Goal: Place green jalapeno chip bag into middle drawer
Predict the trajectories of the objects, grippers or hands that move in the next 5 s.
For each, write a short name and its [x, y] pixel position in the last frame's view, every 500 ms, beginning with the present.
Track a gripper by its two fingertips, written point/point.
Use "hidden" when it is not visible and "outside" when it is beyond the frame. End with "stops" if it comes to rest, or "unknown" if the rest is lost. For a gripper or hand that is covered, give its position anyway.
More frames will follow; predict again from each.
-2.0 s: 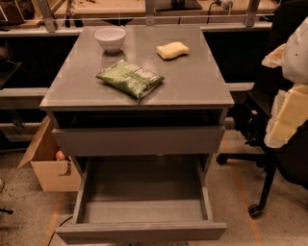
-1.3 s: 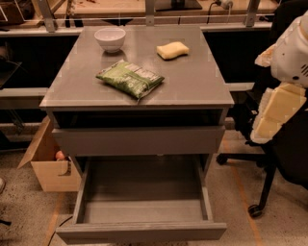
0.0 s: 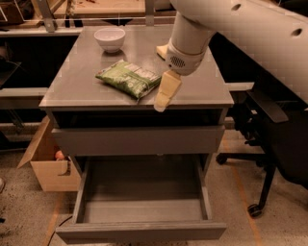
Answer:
green jalapeno chip bag: [130, 79] [130, 79] [130, 79] [130, 79] [130, 79] [130, 80] [130, 80] [126, 76] [125, 74] [130, 80] [135, 90]
robot gripper: [159, 109]/[177, 61] [154, 108]/[173, 62] [142, 106]/[167, 64] [126, 104]/[161, 65] [122, 100]/[157, 69] [124, 97]/[153, 73] [127, 93]/[149, 77] [131, 84]/[143, 76] [131, 79]/[144, 71] [137, 84]/[149, 74] [143, 94]/[155, 83]

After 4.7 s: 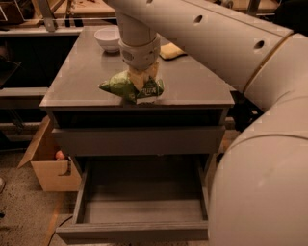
green jalapeno chip bag: [132, 87] [137, 92] [144, 106] [151, 126] [159, 145] [156, 157] [153, 169] [149, 179] [147, 183] [145, 186] [142, 186]
robot gripper: [140, 90]/[152, 80] [145, 96]/[157, 85] [153, 112]/[164, 101] [162, 133]/[171, 123] [170, 155]/[178, 146] [166, 166]/[174, 157] [162, 177]/[170, 169] [159, 187]/[166, 180] [156, 191]/[162, 185] [153, 194]/[159, 188] [149, 195]/[156, 189]

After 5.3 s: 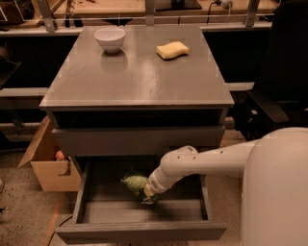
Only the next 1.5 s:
green jalapeno chip bag: [140, 186] [140, 190] [140, 195] [139, 195]
robot gripper: [148, 196]/[154, 190] [144, 198]/[155, 187] [135, 204]/[154, 180] [152, 201]/[171, 178]

